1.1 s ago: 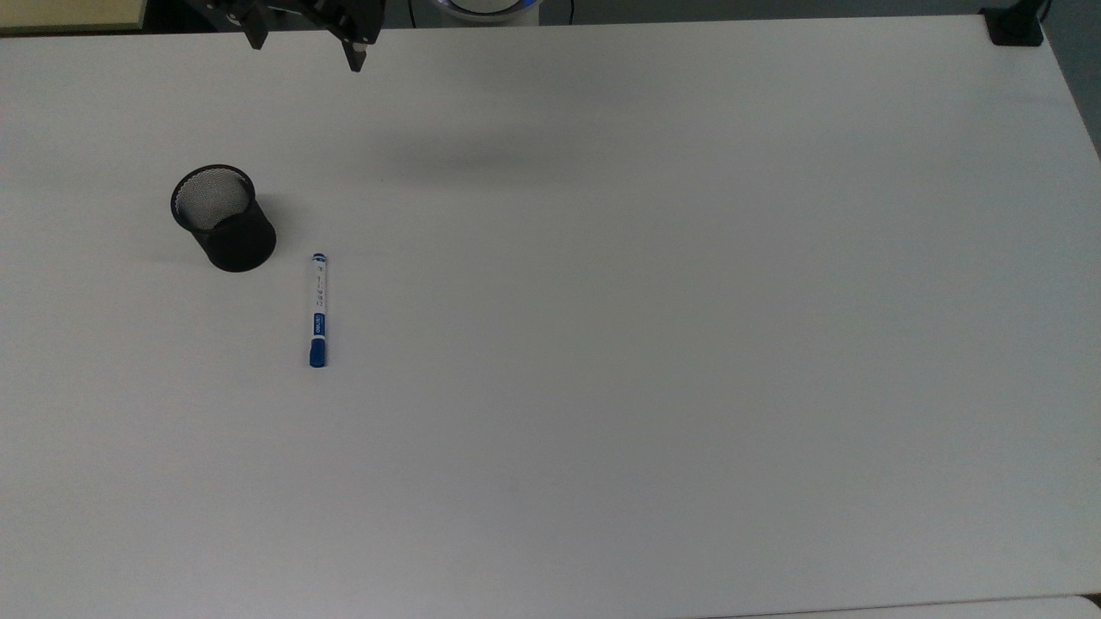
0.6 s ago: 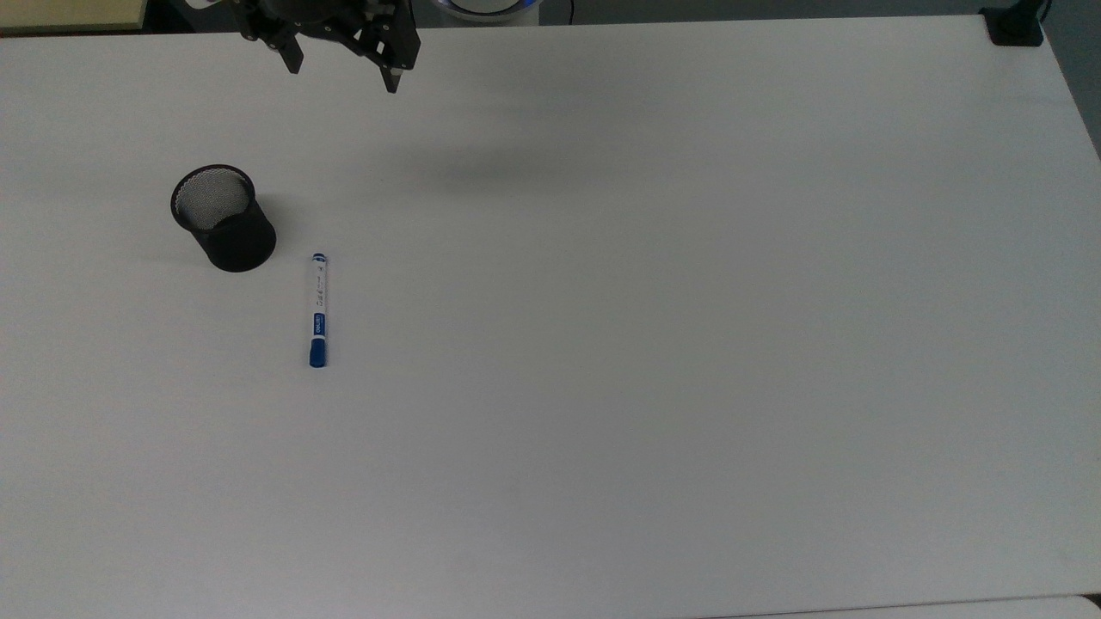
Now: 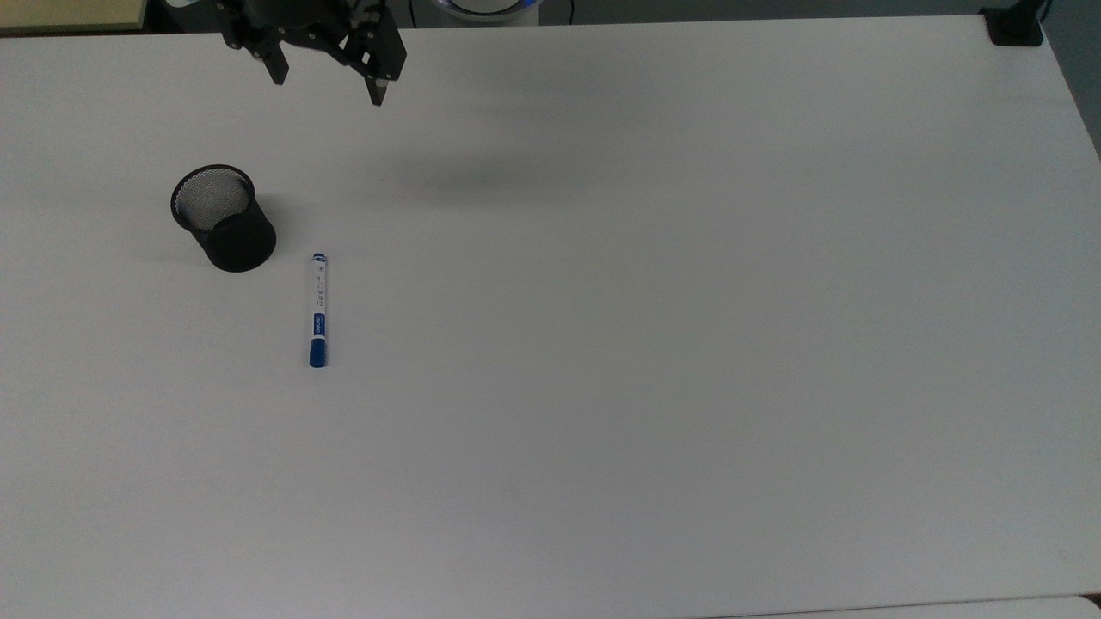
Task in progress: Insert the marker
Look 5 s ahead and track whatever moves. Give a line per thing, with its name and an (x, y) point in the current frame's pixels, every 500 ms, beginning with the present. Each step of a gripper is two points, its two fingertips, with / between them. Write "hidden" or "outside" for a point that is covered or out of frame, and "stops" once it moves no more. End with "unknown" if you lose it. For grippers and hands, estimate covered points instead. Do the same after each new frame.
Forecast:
gripper: (283, 80)/(372, 98) (275, 180)/(363, 198) (288, 257)/(371, 271) (279, 318)/(351, 328) (300, 355)/(352, 362) (317, 365)/(337, 367) (273, 360)/(295, 363) (196, 291)/(241, 301) (250, 305)/(331, 319) (278, 320)/(345, 331) (321, 337)/(356, 342)

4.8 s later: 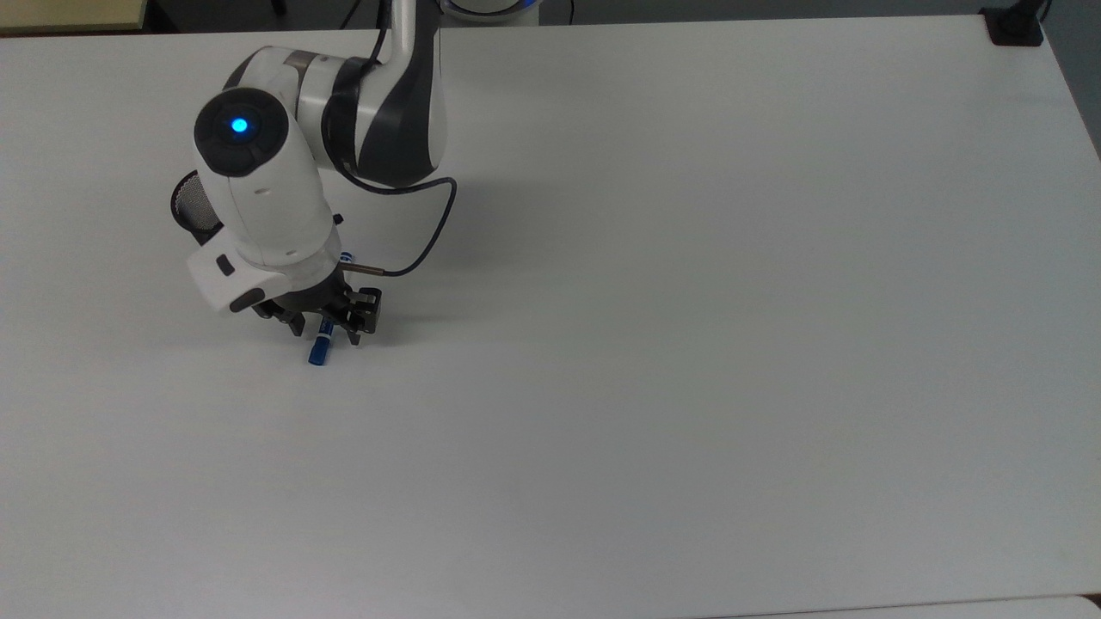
blue and white marker: (332, 308) (344, 309) (337, 308) (223, 264) (162, 232) (201, 201) (179, 196) (191, 215) (196, 219) (202, 222) (210, 221)
gripper: (301, 330)/(353, 338) (330, 339)/(346, 342) (329, 341)/(343, 343) (212, 293)/(229, 296) (125, 245)/(143, 250) (179, 216)/(195, 220) (153, 211)/(169, 216) (165, 231)/(181, 235) (166, 236)/(181, 241) (170, 234)/(185, 239) (149, 216)/(189, 230)

